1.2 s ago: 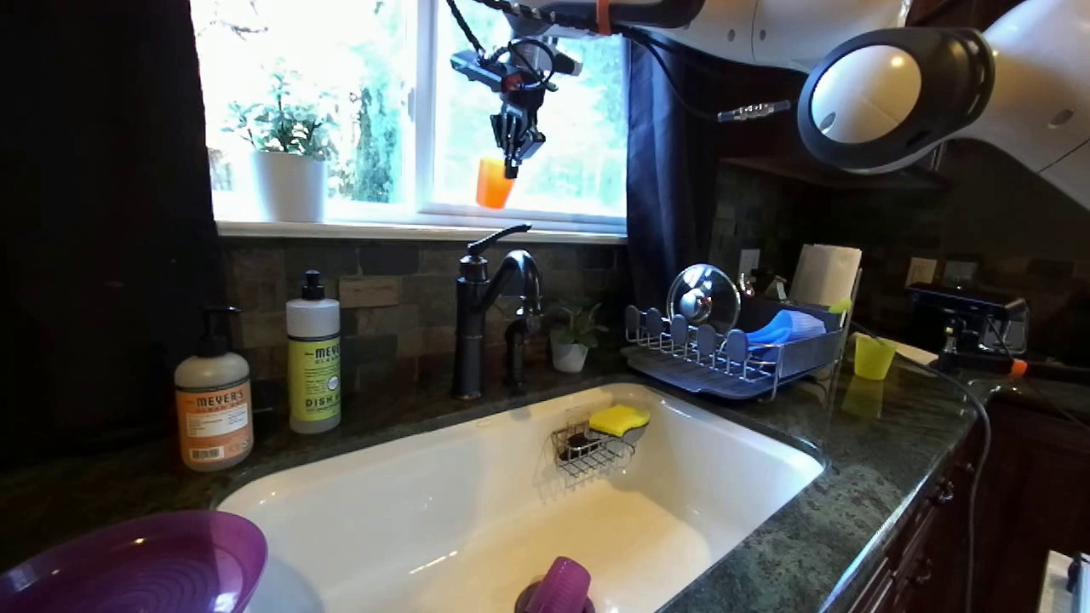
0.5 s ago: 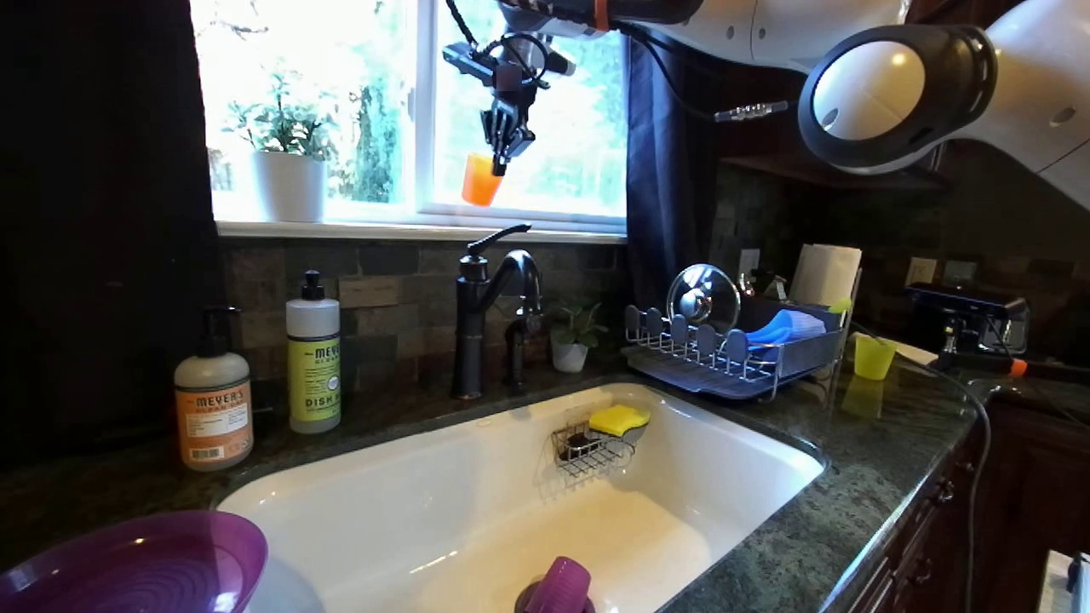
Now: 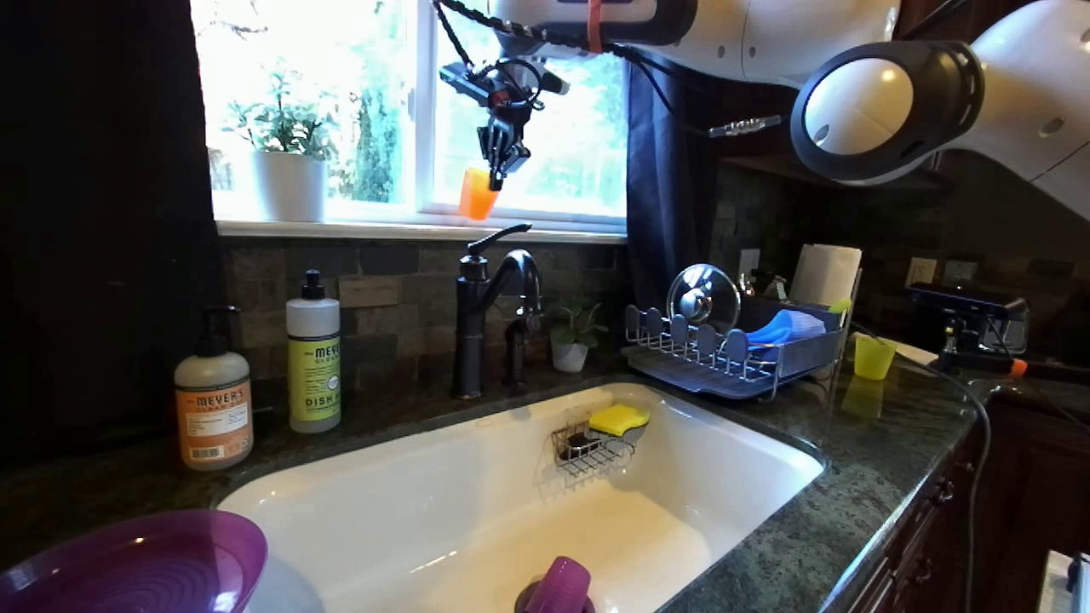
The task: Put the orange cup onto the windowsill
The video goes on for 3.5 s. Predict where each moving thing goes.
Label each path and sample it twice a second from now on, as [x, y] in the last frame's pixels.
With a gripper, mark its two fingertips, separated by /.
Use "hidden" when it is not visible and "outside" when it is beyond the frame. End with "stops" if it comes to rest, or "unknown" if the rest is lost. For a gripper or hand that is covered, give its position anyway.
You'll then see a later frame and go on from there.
gripper: [497, 190]/[496, 189] [490, 197]/[489, 196] [486, 187]/[485, 186] [488, 188]/[486, 187] [492, 194]/[491, 193] [500, 198]/[484, 187] [506, 186]/[476, 166] [512, 114]/[471, 95]

